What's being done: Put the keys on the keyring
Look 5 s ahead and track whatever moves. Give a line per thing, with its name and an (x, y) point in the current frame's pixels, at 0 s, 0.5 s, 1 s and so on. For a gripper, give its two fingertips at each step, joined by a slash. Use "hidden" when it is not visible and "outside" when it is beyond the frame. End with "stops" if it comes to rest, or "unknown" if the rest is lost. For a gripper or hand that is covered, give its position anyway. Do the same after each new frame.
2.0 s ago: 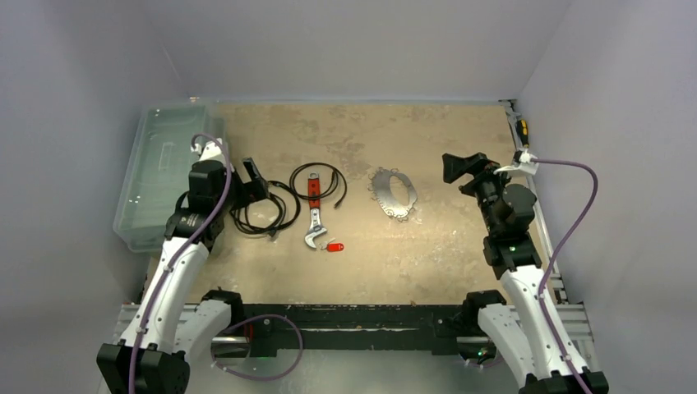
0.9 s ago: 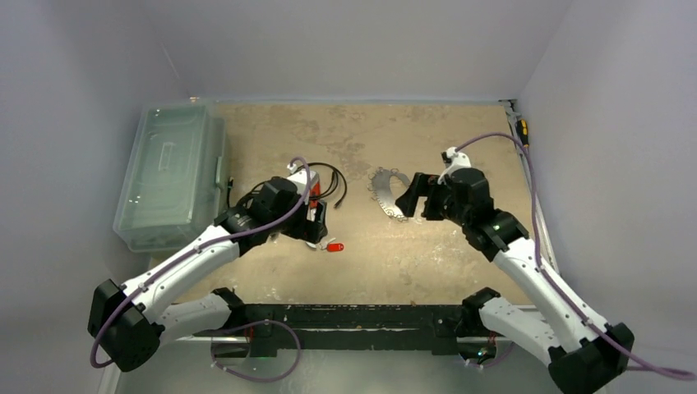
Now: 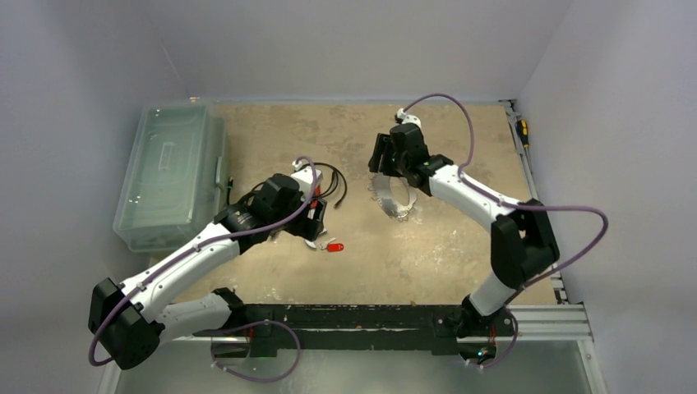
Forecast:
oval metal plate with keyrings: (393, 193) (393, 193) (393, 193) (393, 193) (393, 193) (393, 193) (396, 193) (389, 190) (372, 205) (361, 229) (364, 244)
robot's left gripper: (299, 216)/(321, 228) (300, 217)/(320, 227) (299, 216)/(321, 228) (299, 216)/(321, 228) (299, 216)/(321, 228) (299, 216)/(321, 228) (299, 216)/(321, 228) (299, 216)/(320, 227) (296, 206)/(318, 218) (312, 201)/(325, 218) (335, 205)/(341, 225)
robot's right gripper: (371, 163)/(389, 165) (378, 162)/(386, 164) (376, 163)/(382, 164) (377, 164)/(384, 165) (379, 164)/(384, 165) (381, 168)/(383, 168) (382, 167)/(382, 167) (379, 159)/(379, 159) (364, 180)/(364, 180) (362, 207)/(362, 207) (368, 225)/(368, 225)

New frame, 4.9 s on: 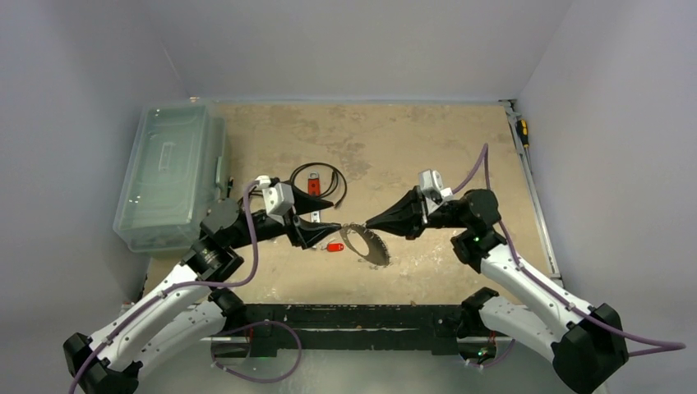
oval metal plate with keyrings: (365, 244) (356, 245) (359, 237) (353, 248) (345, 246) (338, 238) (337, 239) (337, 237) (337, 241) (339, 247) (339, 240)
robot's left gripper: (334, 205)/(340, 225) (339, 213)/(342, 233) (340, 212)/(342, 230) (339, 214)/(341, 228) (336, 215)/(338, 228) (334, 219)/(335, 232) (334, 223)/(334, 229) (334, 223)/(334, 225) (332, 208)/(337, 232) (324, 204)/(330, 225) (326, 211)/(329, 222)
robot's right gripper: (367, 223)/(367, 223) (368, 225)/(368, 225) (362, 219)/(362, 219) (353, 221)/(353, 221) (347, 222)/(347, 222) (339, 223)/(339, 223) (333, 223)/(333, 223) (333, 223)/(333, 223) (334, 223)/(334, 223) (336, 218)/(336, 218) (336, 216)/(336, 216)

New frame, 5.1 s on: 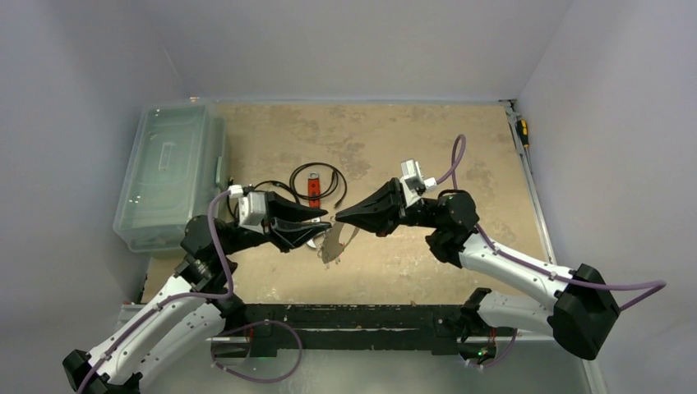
robot's left gripper: (328, 211)/(330, 222) (331, 214)/(332, 220) (334, 215)/(335, 221) (332, 220)/(333, 221) (332, 217)/(332, 219) (330, 222)/(330, 223) (332, 228)/(333, 230) (334, 229)/(334, 230) (335, 229)/(336, 231) (331, 219)/(337, 234) (315, 209)/(324, 234)
robot's right gripper: (336, 216)/(336, 216) (336, 217)/(336, 217) (336, 218)/(336, 218) (334, 220)/(334, 218) (339, 225)/(341, 199) (340, 232)/(341, 213) (339, 232)/(340, 222) (338, 233)/(338, 226) (336, 230)/(336, 228) (336, 231)/(336, 231) (340, 225)/(340, 225)

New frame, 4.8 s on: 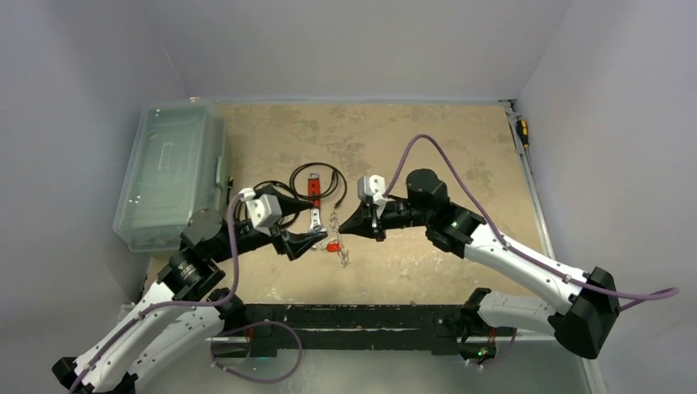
oval metal plate with keyrings: (338, 238) (338, 245) (331, 255) (340, 240) (332, 255) (339, 255) (346, 255) (336, 255) (326, 251) (323, 254) (322, 247)
robot's left gripper: (316, 205)/(327, 232) (321, 221)/(324, 238) (322, 228)/(323, 237) (321, 236)/(322, 244) (323, 238)/(323, 243) (321, 236)/(321, 244) (319, 229)/(320, 238) (315, 227)/(316, 232) stops
robot's right gripper: (338, 229)/(338, 229) (340, 223)/(340, 223) (341, 230)/(341, 230) (336, 233)/(336, 233) (331, 240)/(331, 240) (325, 240)/(325, 240) (311, 234)/(311, 234) stops

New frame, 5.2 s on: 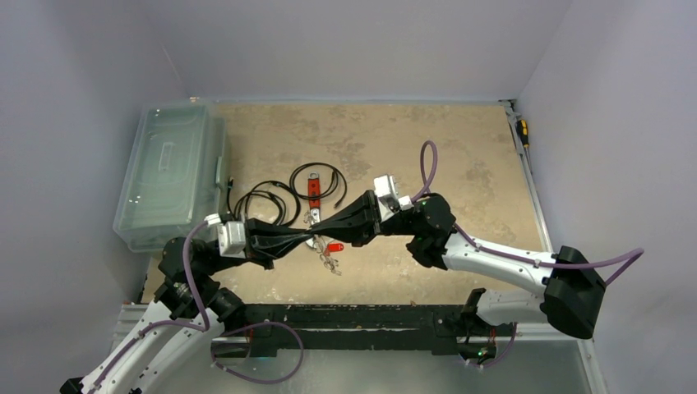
oval metal plate with keyrings: (321, 244) (321, 243) (329, 247) (333, 250) (334, 251) (334, 251) (332, 250) (333, 250) (333, 247) (327, 245) (318, 245)
robot's left gripper: (312, 229)/(313, 231) (314, 226)/(315, 228) (329, 233)/(329, 234) (331, 235)/(331, 236) (331, 235)/(331, 237) (332, 235)/(332, 236) (331, 235)/(331, 237) (311, 223)/(315, 242) (308, 221)/(311, 234) (309, 222)/(311, 231) (308, 220)/(309, 228)
robot's right gripper: (310, 230)/(310, 230) (321, 245)/(320, 224) (333, 232)/(333, 219) (334, 237)/(334, 228) (333, 234)/(333, 223) (330, 232)/(330, 227) (329, 231)/(329, 231) (333, 231)/(333, 231) (334, 224)/(334, 224) (326, 226)/(326, 226) (310, 226)/(310, 226)

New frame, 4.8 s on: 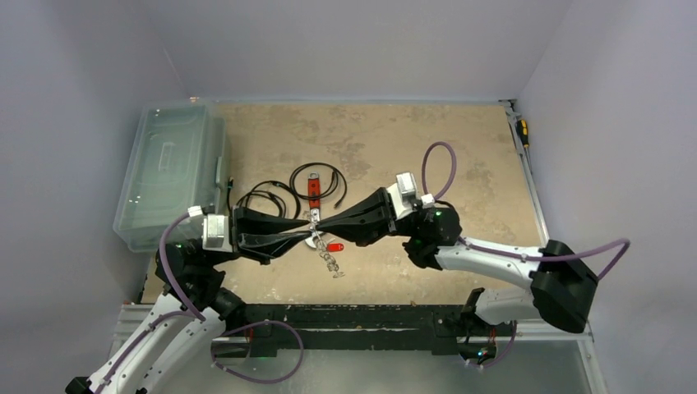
oval metal plate with keyrings: (321, 245) (312, 246) (313, 251) (318, 253) (319, 250) (319, 247) (319, 244) (321, 230) (325, 238) stops
robot's left gripper: (309, 221)/(310, 230) (307, 217)/(308, 230) (300, 215)/(302, 225) (305, 219)/(306, 229) (307, 223)/(308, 229) (309, 224)/(309, 226) (314, 216)/(314, 218) (317, 212)/(318, 213) (321, 218)/(322, 220) (323, 223)/(324, 224) (324, 223)/(325, 225)
robot's right gripper: (317, 225)/(317, 225) (308, 229)/(308, 229) (317, 227)/(317, 227) (316, 226)/(316, 226) (312, 225)/(312, 225) (311, 226)/(311, 226) (320, 241)/(315, 215) (323, 225)/(327, 200) (326, 223)/(328, 208) (329, 221)/(330, 208) (326, 226)/(327, 215)

